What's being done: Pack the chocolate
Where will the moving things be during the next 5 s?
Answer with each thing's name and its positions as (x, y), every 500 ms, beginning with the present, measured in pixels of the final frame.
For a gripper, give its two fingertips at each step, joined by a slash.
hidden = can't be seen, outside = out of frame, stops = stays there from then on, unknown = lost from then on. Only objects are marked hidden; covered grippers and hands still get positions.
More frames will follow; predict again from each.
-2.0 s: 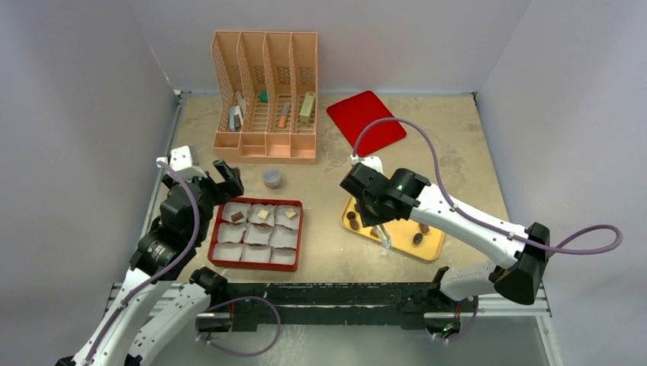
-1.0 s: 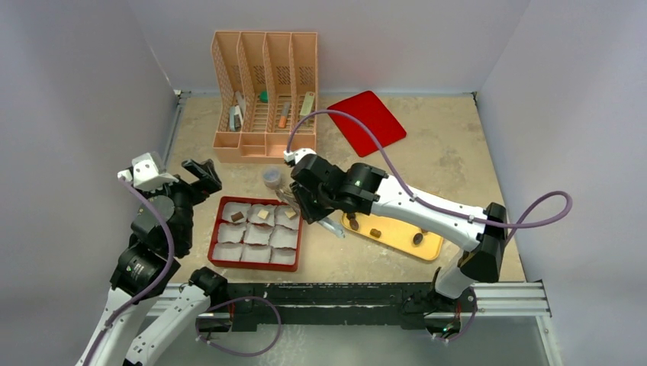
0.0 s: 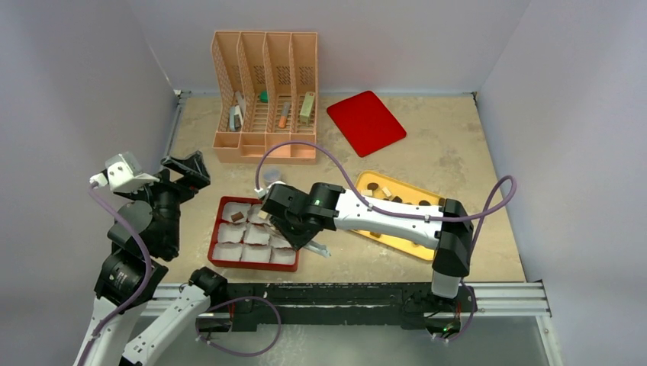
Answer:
metal tongs: (299, 239) (303, 240) (303, 240) (304, 238) (315, 230) (345, 224) (381, 219) (398, 218) (396, 217) (392, 215) (390, 214)
robot's left gripper: (167, 167)/(199, 151) (171, 166)/(203, 150) (171, 166)/(203, 151) (171, 166)/(203, 151) (174, 166)/(207, 152) (201, 164)/(235, 154) (222, 168)/(254, 161) (224, 164)/(257, 158) (223, 164)/(255, 157) (227, 164)/(259, 158) (230, 165)/(261, 159)
robot's right gripper: (295, 244)/(301, 238) (299, 244)/(305, 238) (302, 248)/(308, 242) (299, 245)/(308, 237) (303, 237)/(312, 230) (331, 216)/(341, 211) (385, 203)/(396, 202) (392, 221)/(402, 219) (389, 217)/(399, 216) (391, 221)/(400, 219) (387, 220)/(395, 219)

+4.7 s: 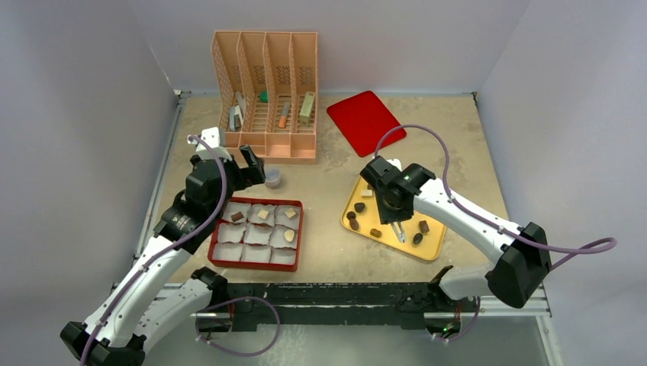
metal tongs: (390, 214) (390, 214) (390, 214) (375, 200) (335, 203) (295, 221) (281, 237) (283, 238) (284, 238) (292, 228) (329, 216)
oval dark chocolate: hidden hidden hidden (350, 175) (308, 184) (266, 208) (254, 231) (258, 234) stops
robot's left gripper: (229, 165)/(261, 159) (230, 165)/(262, 159) (233, 164)/(263, 158) (222, 164)/(253, 156) (196, 158)/(228, 146) (181, 162)/(213, 148) (173, 165)/(205, 150) (172, 165)/(205, 150) (174, 164)/(208, 149) (182, 166)/(215, 153) (212, 160)/(243, 154)
robot's right gripper: (389, 221)/(397, 219) (387, 221)/(395, 219) (386, 220)/(394, 219) (371, 203)/(379, 202) (327, 204)/(334, 200) (290, 227)/(297, 222) (278, 242)/(284, 237) (282, 244)/(287, 239) (282, 244)/(290, 237) (288, 234)/(296, 227) (315, 217)/(325, 211)

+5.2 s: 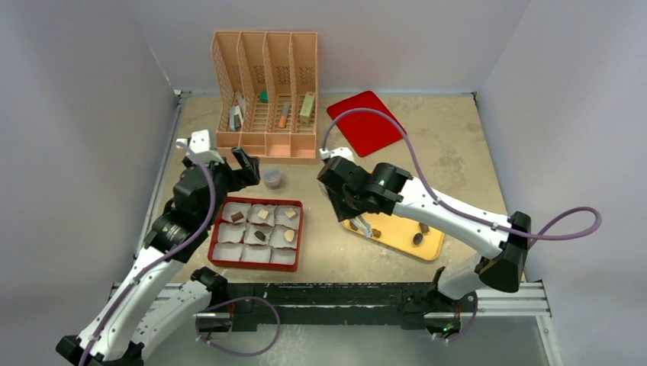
metal tongs: (347, 210) (373, 217) (374, 217) (372, 219) (370, 221) (368, 220) (368, 219) (367, 223) (367, 221) (351, 202) (296, 204)
chunky dark chocolate: hidden (359, 207) (359, 207) (359, 207) hidden hidden hidden (354, 205) (352, 202) (329, 179) (267, 185)
robot's left gripper: (225, 162)/(257, 158) (229, 163)/(261, 159) (228, 163)/(260, 160) (228, 163)/(259, 160) (227, 163)/(259, 160) (227, 163)/(259, 160) (227, 163)/(259, 160) (227, 163)/(259, 160) (225, 164)/(257, 160) (210, 159)/(243, 152) (188, 155)/(221, 144)
robot's right gripper: (340, 212)/(350, 207) (367, 220)/(378, 217) (367, 221)/(378, 218) (367, 224)/(378, 221) (364, 227)/(375, 224) (362, 226)/(372, 224) (363, 223)/(371, 221) (363, 226)/(368, 224) (364, 224)/(368, 222) (346, 203)/(351, 202) (292, 206)/(296, 204)

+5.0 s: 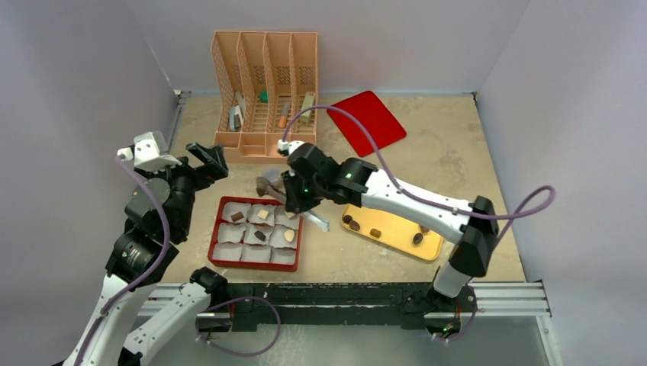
metal tongs: (292, 204) (266, 228) (261, 233) (261, 235) (262, 233) (270, 227) (307, 220) (359, 225) (369, 231) stops
chunky dark chocolate: (263, 186) (233, 218) (230, 226) (232, 231) (233, 234) stops
robot's left gripper: (187, 155)/(220, 144) (176, 160)/(210, 147) (176, 160)/(209, 147) (178, 160)/(211, 146) (178, 160)/(211, 146) (178, 160)/(212, 147) (196, 166)/(229, 155) (207, 168)/(240, 160) stops
robot's right gripper: (289, 207)/(293, 205) (261, 232)/(265, 228) (261, 242)/(264, 238) (259, 241)/(263, 237) (258, 239)/(265, 233) (262, 233)/(269, 226) (301, 222)/(309, 216) (352, 227)/(361, 222) (366, 236)/(375, 232) stops

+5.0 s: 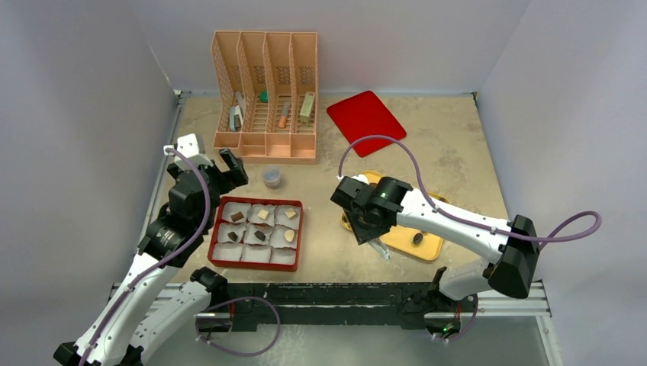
metal tongs: (367, 233) (366, 229) (364, 225) (342, 227) (320, 239) (311, 254) (310, 253) (320, 246) (340, 235) (358, 225) (364, 218)
brown milk chocolate: hidden hidden (345, 206) (315, 210) (288, 228) (281, 251) (283, 256) stops
robot's left gripper: (207, 167)/(240, 159) (207, 167)/(240, 159) (207, 167)/(240, 159) (205, 166)/(237, 157) (196, 164)/(229, 153) (193, 165)/(226, 154) (192, 165)/(225, 154) (192, 165)/(225, 154) (194, 165)/(227, 154) stops
robot's right gripper: (363, 239)/(373, 235) (363, 242)/(372, 238) (365, 232)/(374, 229) (340, 224)/(348, 219) (307, 248)/(313, 242) (306, 261)/(312, 253) (306, 261)/(312, 252) (305, 258)/(312, 250) (313, 240)/(321, 232) (351, 223)/(361, 218) (372, 214)/(383, 210)

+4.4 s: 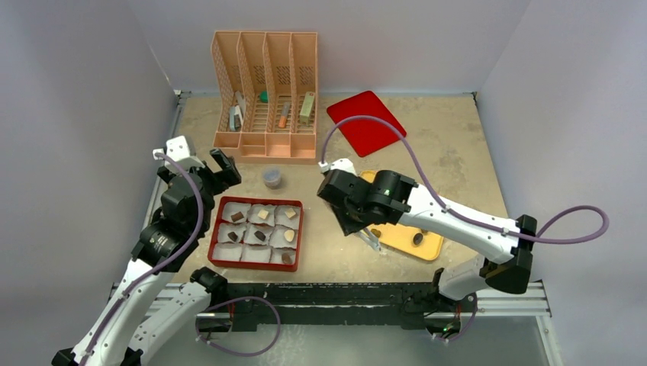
metal tongs: (357, 225) (363, 219) (369, 213) (372, 207) (371, 211) (374, 207) (352, 216) (321, 226) (294, 245) (283, 258) (283, 258)
rectangular white chocolate: hidden hidden hidden hidden hidden hidden hidden hidden (260, 234) (250, 254) (251, 254)
robot's left gripper: (198, 167)/(231, 157) (198, 168)/(231, 157) (197, 169)/(230, 158) (195, 169)/(229, 159) (195, 169)/(229, 159) (196, 169)/(229, 159) (197, 169)/(231, 159) (189, 164)/(222, 152) (186, 167)/(219, 154) stops
robot's right gripper: (346, 224)/(356, 219) (371, 215)/(382, 211) (367, 212)/(379, 209) (368, 212)/(381, 209) (368, 214)/(379, 212) (370, 214)/(381, 211) (357, 207)/(368, 204) (322, 226)/(331, 220) (288, 252)/(295, 244) (279, 261)/(287, 253) (281, 262)/(288, 254)

